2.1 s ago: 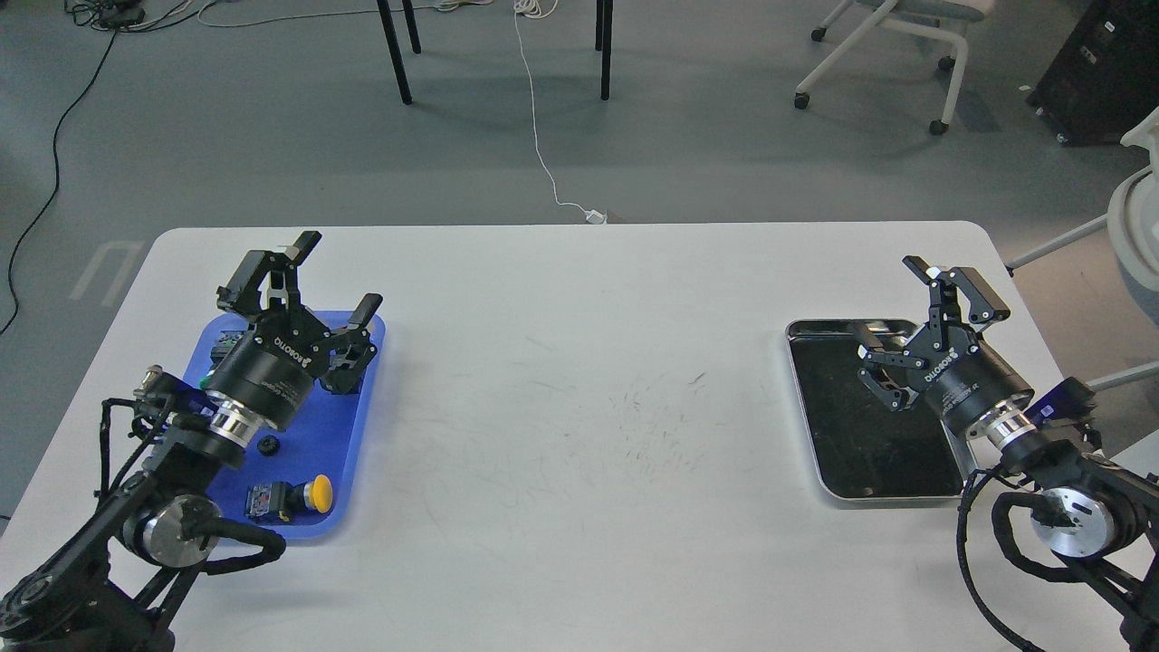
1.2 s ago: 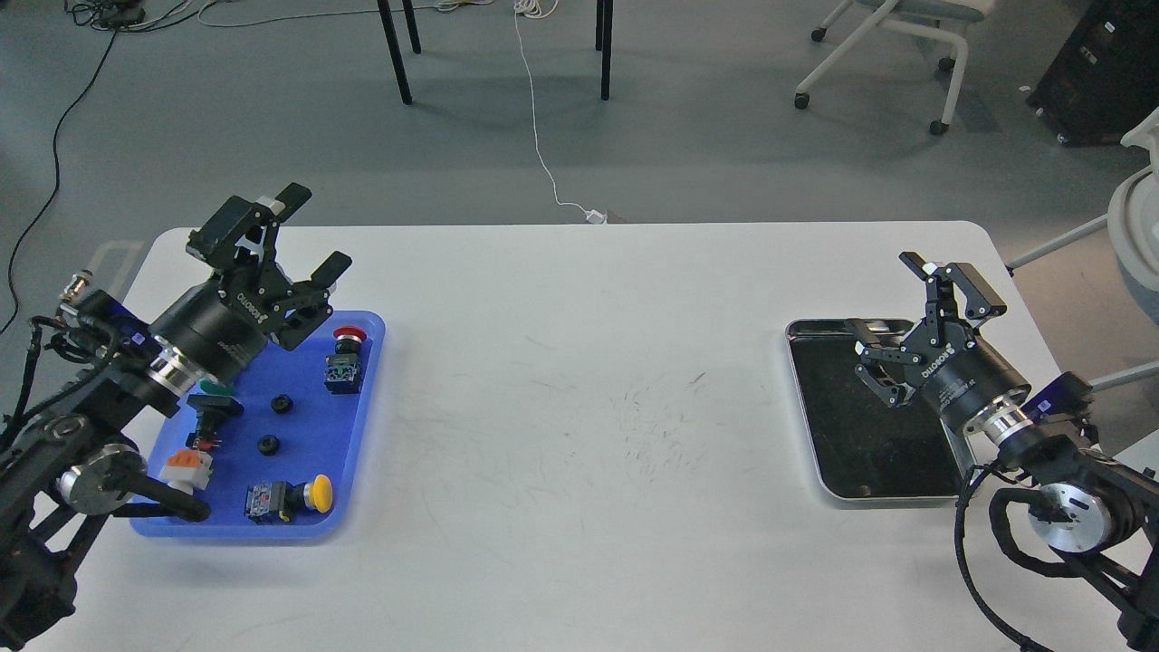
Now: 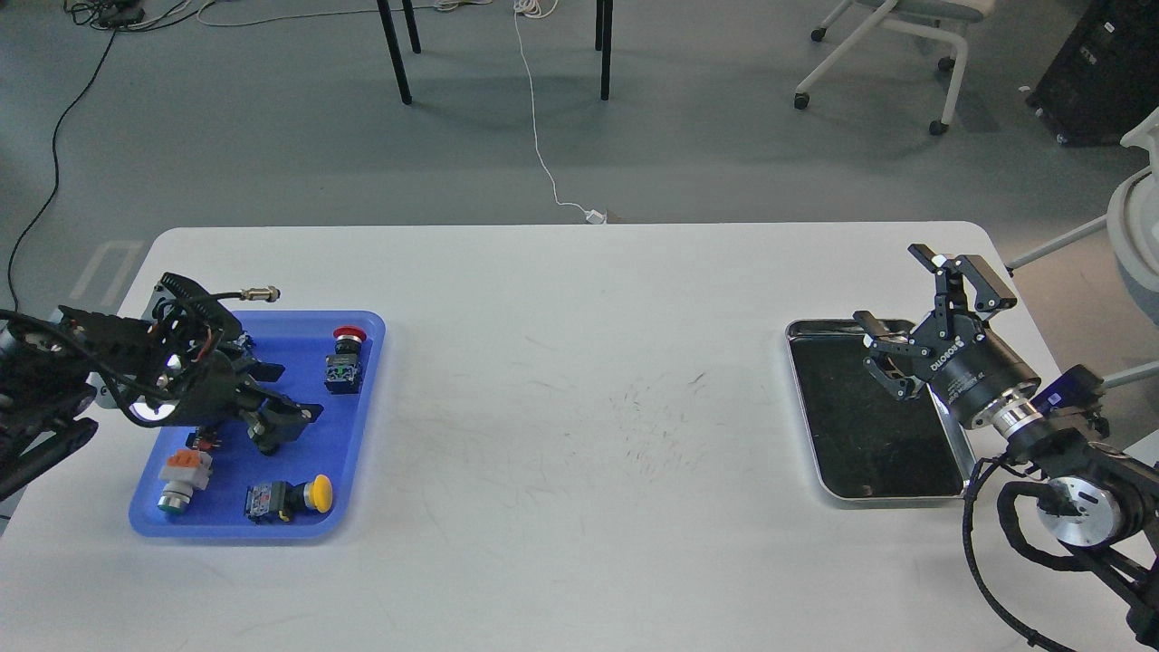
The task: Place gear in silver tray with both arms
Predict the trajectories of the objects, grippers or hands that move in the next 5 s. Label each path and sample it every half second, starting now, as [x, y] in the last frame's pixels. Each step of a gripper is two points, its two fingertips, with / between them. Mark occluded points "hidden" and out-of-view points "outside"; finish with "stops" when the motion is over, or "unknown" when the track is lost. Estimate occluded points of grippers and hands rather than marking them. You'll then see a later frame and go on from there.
small black gear: hidden [281, 404] [337, 378] [413, 342] [491, 340] hidden hidden hidden [618, 427] stops
robot's left gripper: [318, 411]/[283, 379] [303, 416]/[279, 395] [284, 410]/[279, 406] [341, 314]/[336, 307] [580, 363]/[577, 355] [637, 406]/[634, 398] [618, 422]/[615, 413] [625, 449]/[608, 397] [665, 390]/[626, 343] [405, 189]/[418, 244] [275, 179]/[334, 238]
robot's right gripper: [913, 247]/[861, 308] [912, 248]/[860, 309] [912, 248]/[860, 309] [914, 242]/[861, 303] [914, 96]/[857, 170] [846, 43]/[805, 125] [845, 61]/[806, 141] [847, 76]/[810, 154] [905, 127]/[870, 202] [810, 274]/[831, 315] [641, 398]/[686, 366]

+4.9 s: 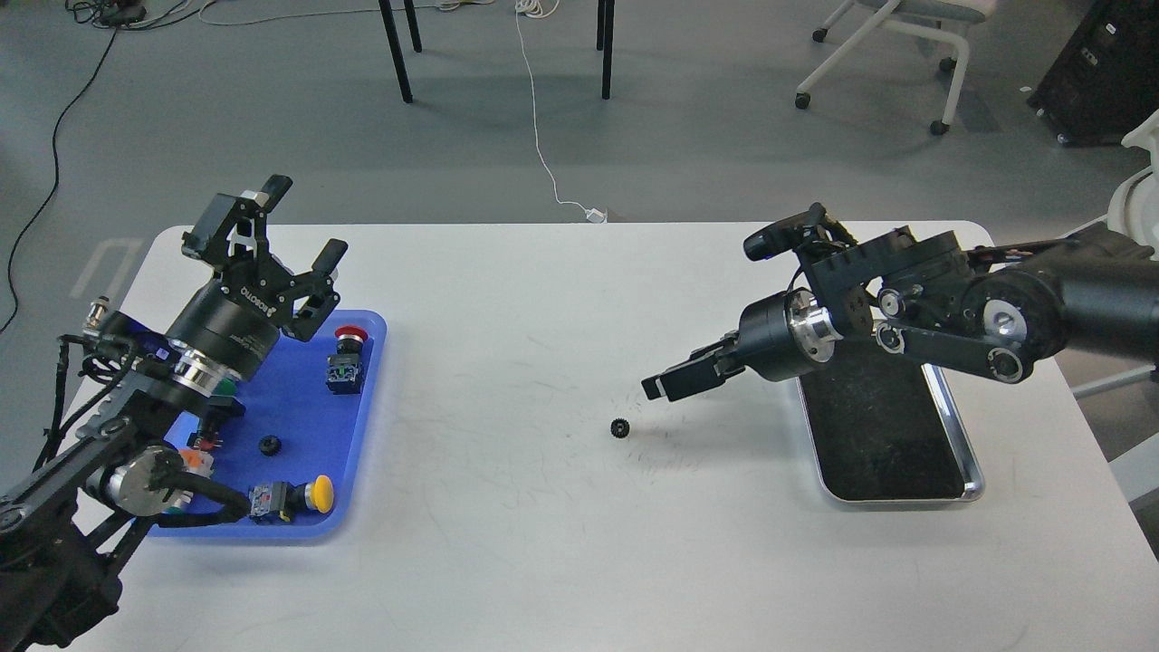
small black gear: [618, 427] [618, 427] [618, 427] [618, 427] [640, 392] [677, 351] [864, 373] [861, 380] stops
robot's left gripper: [283, 184]/[338, 243] [267, 174]/[331, 232] [272, 176]/[336, 235] [271, 175]/[334, 234] [271, 175]/[334, 234] [276, 174]/[340, 232] [289, 173]/[353, 231] [287, 173]/[351, 232] [286, 173]/[350, 232] [321, 174]/[369, 236] [389, 388]/[344, 355]
robot's right gripper: [652, 387]/[699, 362] [587, 456]/[613, 399] [597, 451]/[615, 409] [612, 446]/[623, 421] [615, 439]/[619, 430] [692, 348]/[697, 339] [872, 379]/[879, 371] [856, 387]/[867, 377] [831, 381]/[876, 343] [845, 219]/[879, 250] [890, 210]/[857, 269]

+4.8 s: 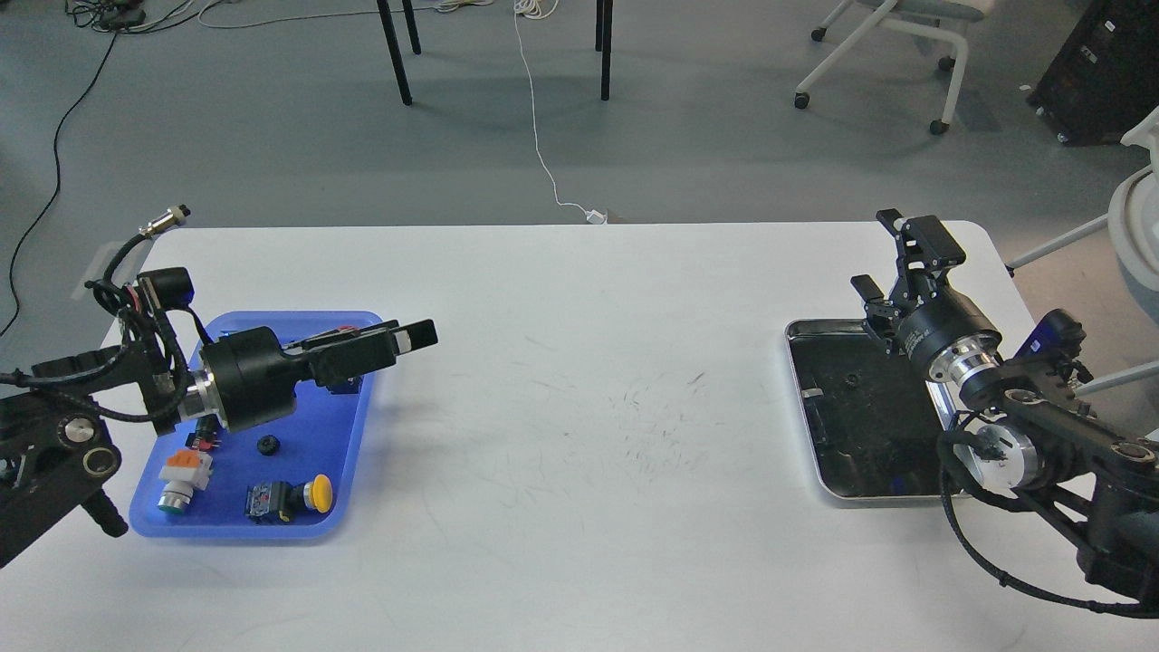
small black gear: [268, 446] hidden hidden [268, 446] [268, 446] [375, 395] [519, 353] hidden hidden hidden hidden
robot's left gripper: [431, 310]/[408, 323] [311, 436]/[283, 403] [284, 436]/[259, 413] [285, 452]/[261, 431] [272, 448]/[263, 441] [311, 395]/[304, 387] [547, 368]/[543, 356] [706, 447]/[702, 434] [680, 463]/[676, 450] [654, 495]/[634, 437] [648, 374]/[608, 324]
robot's right gripper: [880, 213]/[858, 272] [886, 209]/[852, 269] [885, 208]/[851, 267] [888, 208]/[854, 268] [889, 207]/[855, 267] [890, 205]/[856, 265] [891, 69]/[844, 140] outside/[752, 64] outside/[754, 76] outside/[774, 80] [851, 24]/[821, 104]

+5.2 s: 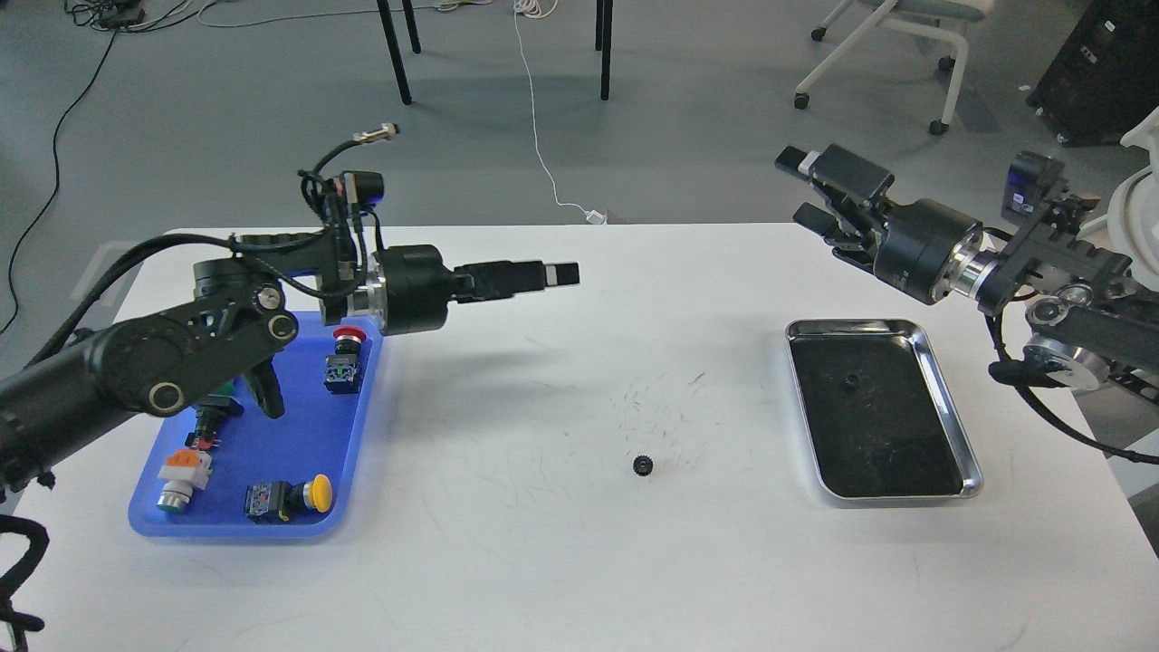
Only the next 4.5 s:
small black gear: [643, 465] [643, 465] [643, 465] [643, 465] [643, 457] [645, 438] [823, 390] [873, 441] [883, 449] [886, 451]
robot's left gripper: [571, 265]/[534, 277] [285, 151]/[343, 214] [252, 143]/[321, 204] [255, 148]/[323, 209] [254, 150]/[322, 211] [254, 152]/[323, 212] [267, 152]/[336, 213] [277, 150]/[346, 212] stops
robot's right gripper: [780, 160]/[796, 209] [694, 399]/[735, 361] [643, 483]/[664, 429] [633, 489]/[644, 451] [639, 476]/[644, 459] [641, 456]/[643, 447] [814, 384]/[818, 375] [871, 444]/[877, 435] [872, 471]/[903, 421] [748, 295]/[795, 288]

